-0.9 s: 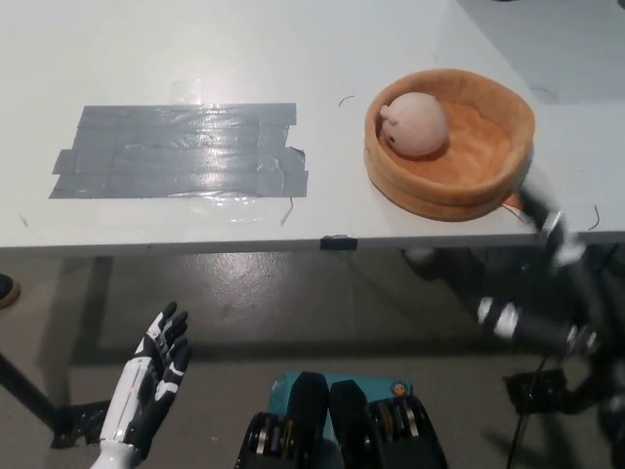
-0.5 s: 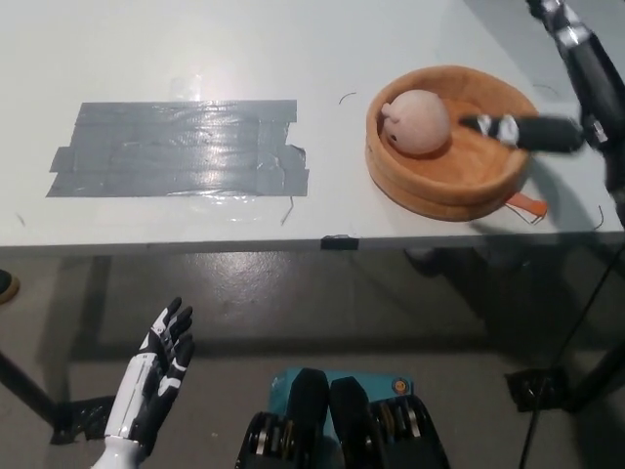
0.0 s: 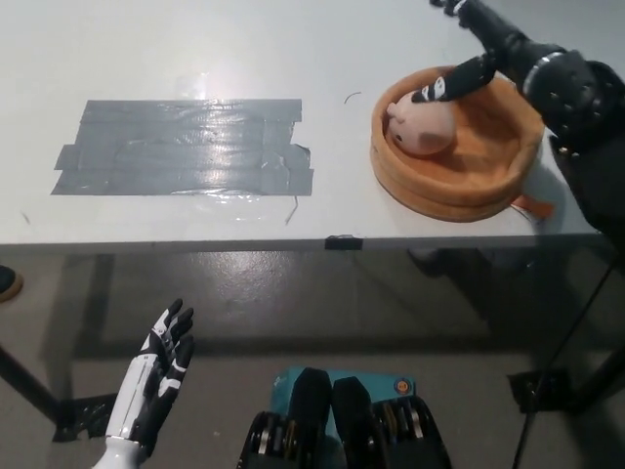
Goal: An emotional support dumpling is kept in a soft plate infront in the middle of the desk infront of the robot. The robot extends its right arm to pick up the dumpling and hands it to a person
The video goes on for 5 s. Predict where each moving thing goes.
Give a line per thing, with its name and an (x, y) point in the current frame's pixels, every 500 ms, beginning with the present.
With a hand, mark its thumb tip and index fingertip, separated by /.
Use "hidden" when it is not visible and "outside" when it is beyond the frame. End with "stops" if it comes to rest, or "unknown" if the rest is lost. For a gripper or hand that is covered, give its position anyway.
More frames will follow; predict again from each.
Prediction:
pink plush dumpling: (418, 122) (418, 122) (418, 123) (416, 125) (423, 129) (425, 128) (433, 46) hidden hidden hidden (388, 0)
left robot hand: (190, 337)/(180, 300) (197, 328)/(186, 283) (201, 326)/(191, 280) (202, 318)/(192, 270) (203, 314)/(193, 266) (203, 309)/(195, 261) (206, 294)/(198, 247) (206, 288)/(199, 242) (207, 286)/(200, 241) (209, 283)/(201, 235) (212, 284)/(204, 236)
right robot hand: (412, 99)/(431, 1) (413, 146)/(412, 60) (420, 157)/(419, 77) (412, 163)/(416, 86) (418, 162)/(425, 97) (417, 156)/(432, 102) (424, 76)/(452, 25) outside outside outside (377, 12)/(402, 0)
human hand: outside outside outside outside outside outside outside outside (326, 36)/(356, 100) (331, 54)/(377, 121) (318, 0)/(332, 65)

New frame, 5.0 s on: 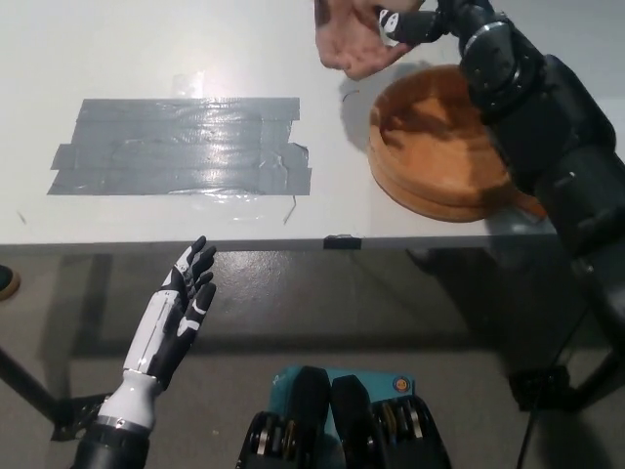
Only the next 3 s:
pink plush dumpling: (388, 0) (355, 10) hidden hidden hidden hidden hidden
left robot hand: (212, 284)/(204, 236) (211, 283)/(204, 235) (214, 286)/(205, 238) (216, 290)/(205, 243) (215, 294)/(206, 250) (216, 294)/(206, 250) (219, 299)/(208, 254)
right robot hand: (377, 12)/(402, 0) (353, 41)/(368, 0) (339, 19)/(380, 0) (344, 28)/(397, 0) (379, 206)/(409, 104) (411, 337)/(446, 210) (426, 376)/(464, 270)
human hand: (318, 0)/(332, 65) (309, 0)/(321, 45) outside outside outside outside outside

